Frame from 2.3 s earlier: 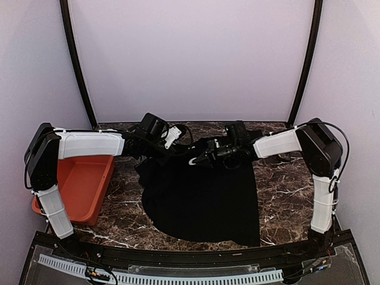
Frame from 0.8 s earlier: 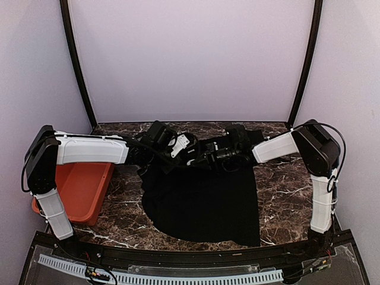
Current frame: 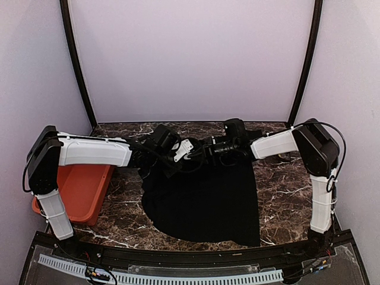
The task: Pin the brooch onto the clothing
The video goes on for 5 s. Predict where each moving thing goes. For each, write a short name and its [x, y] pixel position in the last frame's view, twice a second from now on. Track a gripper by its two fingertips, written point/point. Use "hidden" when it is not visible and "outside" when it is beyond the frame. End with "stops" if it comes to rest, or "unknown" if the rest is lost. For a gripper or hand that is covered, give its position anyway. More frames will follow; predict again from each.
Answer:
robot's right gripper: [189, 158]/[189, 158] [190, 164]/[191, 164] [193, 164]/[194, 164] [194, 165]/[194, 165] [191, 166]/[191, 166] [192, 170]/[192, 171] [189, 166]/[189, 166] [189, 164]/[189, 164] [192, 164]/[192, 165] [192, 166]/[192, 166] [194, 169]/[194, 170]

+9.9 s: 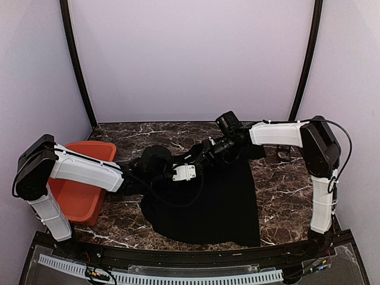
robot's right gripper: [193, 166]/[193, 167] [190, 168]/[190, 168] [194, 173]/[194, 173] [192, 174]/[192, 174] [189, 177]/[189, 177] [190, 178]/[190, 178] [184, 178]/[184, 178] [180, 174]/[180, 175] [181, 178]/[181, 178] [182, 175]/[183, 175] [180, 172]/[180, 172]

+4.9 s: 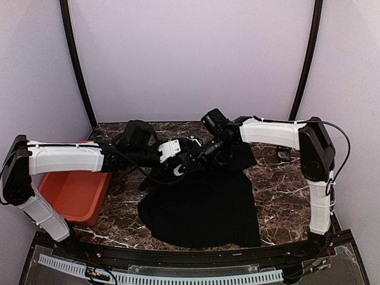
white round brooch: [179, 170] [173, 170] [170, 171] [175, 174] [184, 172] [188, 174] [188, 182] [189, 185] [190, 187] stops
robot's left gripper: [181, 161]/[182, 161] [178, 162]/[179, 162] [176, 161]/[176, 161] [182, 162]/[182, 165] [181, 143]/[188, 160] [174, 147]/[183, 168] [181, 155]/[185, 172] [186, 171]/[188, 183] [187, 174]/[189, 183] stops
robot's right gripper: [180, 172]/[181, 172] [174, 172]/[174, 173] [169, 172]/[170, 172] [176, 178]/[176, 178] [190, 171]/[190, 171] [193, 175]/[193, 175] [192, 185]/[192, 185] [194, 190]/[194, 190] [193, 192]/[193, 192] [194, 189]/[194, 189] [196, 187]/[196, 187]

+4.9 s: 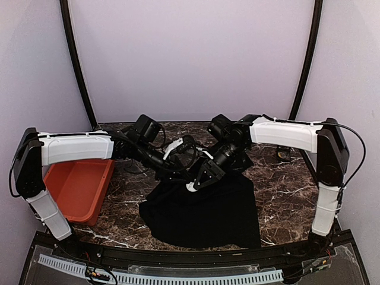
white round brooch: [192, 186] [193, 181] [189, 177] [189, 176] [190, 173] [192, 171] [193, 171] [192, 167] [191, 159] [190, 156] [189, 155]
robot's left gripper: [189, 177]/[190, 182] [192, 171]/[193, 178] [188, 166]/[189, 171] [188, 163]/[189, 167] [188, 166]/[188, 170] [188, 167]/[188, 169] [189, 168]/[189, 168] [188, 164]/[188, 164] [186, 156]/[186, 157] [185, 153]/[185, 153] [184, 152]/[184, 152]
robot's right gripper: [195, 188]/[195, 188] [196, 182]/[196, 182] [193, 181]/[193, 181] [192, 178]/[192, 178] [194, 173]/[194, 173] [195, 173]/[195, 173] [195, 173]/[195, 173] [196, 172]/[196, 170] [192, 161]/[192, 161] [191, 158]/[191, 158] [190, 157]/[190, 157]

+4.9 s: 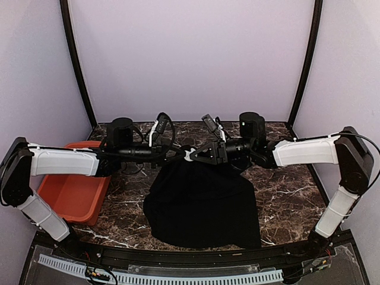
white round brooch: [189, 155] [188, 153] [190, 159] [194, 163] [192, 166] [191, 168] [190, 168] [190, 168] [189, 167] stops
robot's left gripper: [184, 152]/[184, 152] [182, 150]/[183, 151] [181, 149]/[183, 153] [187, 155]/[187, 160] [189, 160]/[189, 163] [189, 163]/[189, 165] [190, 164]/[189, 167] [191, 165]/[190, 166] [191, 164]/[190, 165] stops
robot's right gripper: [190, 158]/[190, 157] [191, 156]/[191, 156] [195, 162]/[195, 162] [197, 165]/[197, 165] [194, 168]/[194, 168] [194, 170]/[194, 170] [194, 170]/[194, 170] [193, 170]/[193, 170] [192, 168]/[192, 168] stops

